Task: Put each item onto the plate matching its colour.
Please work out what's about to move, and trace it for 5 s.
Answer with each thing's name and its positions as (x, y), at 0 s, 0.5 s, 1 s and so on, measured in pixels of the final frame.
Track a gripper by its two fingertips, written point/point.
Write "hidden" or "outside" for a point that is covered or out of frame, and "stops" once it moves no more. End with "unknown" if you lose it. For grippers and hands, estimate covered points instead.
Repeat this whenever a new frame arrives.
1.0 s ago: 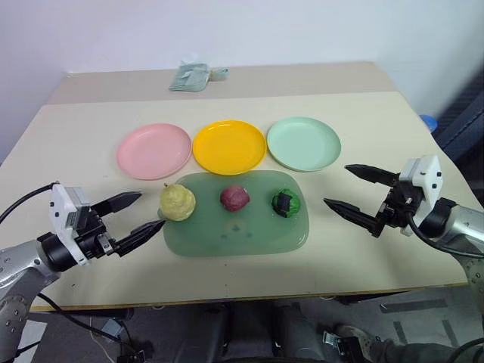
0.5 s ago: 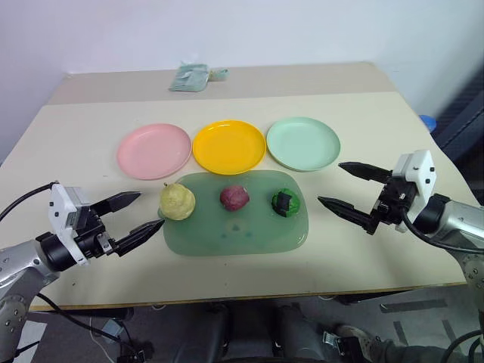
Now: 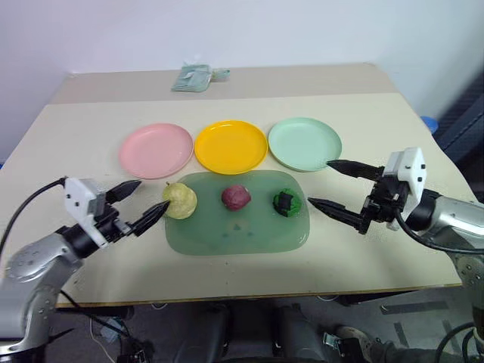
yellow pear: (179, 201) (180, 200) (179, 147) (217, 118) (227, 136) (220, 137) (225, 137) stops
purple-red round fruit: (236, 197) (236, 197) (241, 196) (240, 197) (239, 197) (234, 197) (238, 196) (240, 196) (180, 157) (142, 141) (167, 145)
left gripper: (142, 181)/(170, 200) (171, 184)/(199, 200) (164, 135)/(191, 140) (205, 108)/(228, 108) (220, 134)/(241, 137) (194, 150)/(220, 167) (216, 169)/(235, 195) (240, 181)/(255, 207) (174, 148)/(195, 158) (131, 136)/(154, 134) (148, 147)/(172, 151)
right gripper: (326, 163)/(307, 198) (309, 168)/(293, 206) (310, 158)/(292, 195) (307, 146)/(287, 180) (309, 142)/(287, 174) (306, 148)/(284, 178) (333, 191)/(312, 221) (344, 200)/(319, 230) (339, 189)/(314, 220) (331, 180)/(307, 212) (316, 179)/(294, 209)

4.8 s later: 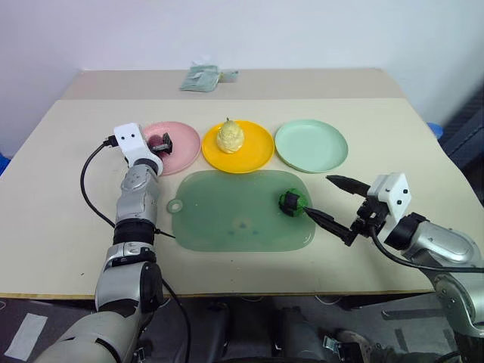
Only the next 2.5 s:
yellow pear: (230, 137) (225, 138) (223, 138) (220, 138) (217, 138) (215, 138)
purple-red round fruit: (155, 145) (184, 145) (181, 147) (177, 145) (174, 144) (172, 143)
green vegetable with black tape: (293, 203) (288, 201) (287, 202) (291, 181) (296, 159) (297, 147)
left gripper: (144, 136)/(166, 133) (155, 164)/(180, 177) (179, 206)/(189, 243) (179, 197)/(197, 227) (179, 188)/(205, 212) (179, 182)/(209, 203)
right gripper: (325, 176)/(302, 207) (303, 183)/(281, 211) (291, 188)/(274, 214) (294, 169)/(277, 189) (296, 150)/(280, 165) (300, 138)/(284, 146)

